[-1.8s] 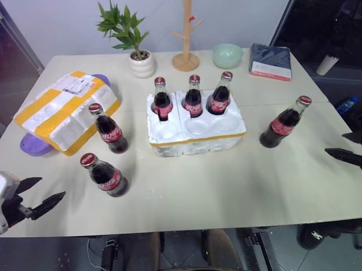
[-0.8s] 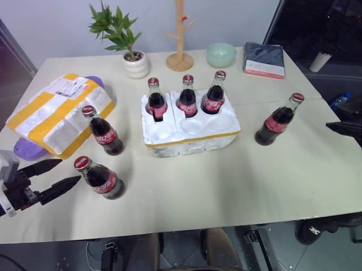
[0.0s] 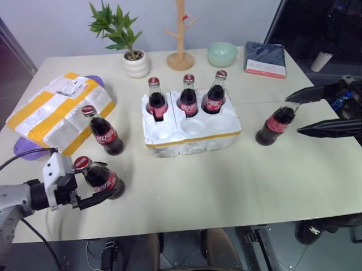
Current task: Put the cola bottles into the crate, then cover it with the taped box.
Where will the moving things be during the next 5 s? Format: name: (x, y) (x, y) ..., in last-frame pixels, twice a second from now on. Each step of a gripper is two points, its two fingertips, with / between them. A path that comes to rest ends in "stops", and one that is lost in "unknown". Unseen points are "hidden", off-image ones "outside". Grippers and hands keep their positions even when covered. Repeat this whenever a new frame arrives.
glass cola bottle: (105, 176) (107, 165) (150, 131) (190, 98) (199, 100) (199, 112) (199, 117) stops
glass cola bottle: (110, 130) (110, 130) (110, 130) (110, 130) (110, 130) (110, 130) (110, 130) (110, 130) (110, 130) (110, 130) (130, 98)
left gripper: (107, 164)/(118, 190) (113, 155)/(125, 181) (156, 126)/(169, 150) (195, 98)/(206, 116) (201, 96)/(212, 112) (196, 98)/(206, 119) (150, 111)/(165, 129) (77, 130)/(100, 141) (98, 121)/(118, 133) (111, 120)/(127, 131) (135, 93)/(149, 104)
right gripper: (285, 99)/(296, 130) (278, 105)/(289, 137) (274, 108)/(281, 140) (275, 111)/(278, 141) (274, 112)/(275, 142) (270, 114)/(268, 142) (267, 113)/(264, 141) (264, 112)/(263, 141) (268, 106)/(268, 135) (269, 106)/(269, 134) (270, 110)/(268, 137)

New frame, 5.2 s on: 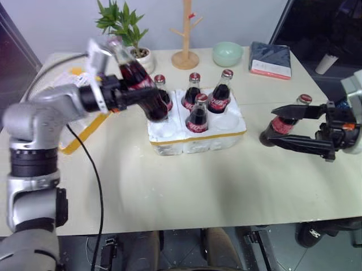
glass cola bottle: (140, 82) (168, 115) (167, 119) (165, 119) (165, 119) (165, 119) (165, 119) (163, 120) stops
glass cola bottle: (283, 124) (283, 124) (283, 124) (283, 124) (284, 123) (282, 118) (260, 96) (242, 102) (228, 111) stops
left gripper: (146, 80)/(159, 91) (174, 115)/(183, 130) (166, 100)/(176, 122) (181, 112)/(184, 143) (191, 113)/(196, 146) (191, 110)/(195, 141) (185, 107)/(191, 137) (157, 104)/(168, 132) (112, 101)/(130, 126) (66, 113)/(86, 135) (55, 120)/(69, 139)
right gripper: (271, 112)/(268, 139) (274, 115)/(268, 141) (286, 121)/(271, 142) (301, 129)/(276, 134) (293, 122)/(270, 124) (280, 112)/(261, 117) (250, 94)/(233, 101) (244, 91)/(229, 103) (251, 86)/(238, 105) (272, 94)/(262, 118) (277, 101)/(272, 132)

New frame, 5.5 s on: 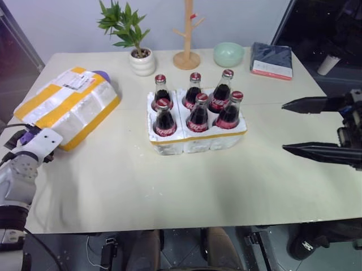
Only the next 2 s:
white foam box with yellow tape: (67, 109) (98, 63) (137, 8) (190, 66) (191, 85)
left gripper: (43, 128)/(52, 142) (64, 85)/(70, 94) (88, 32)/(94, 41) (139, 69)/(141, 78) (124, 106)/(123, 125)
right gripper: (281, 107)/(282, 147) (282, 104)/(279, 141) (281, 101)/(276, 135) (280, 101)/(271, 132) (279, 103)/(269, 132)

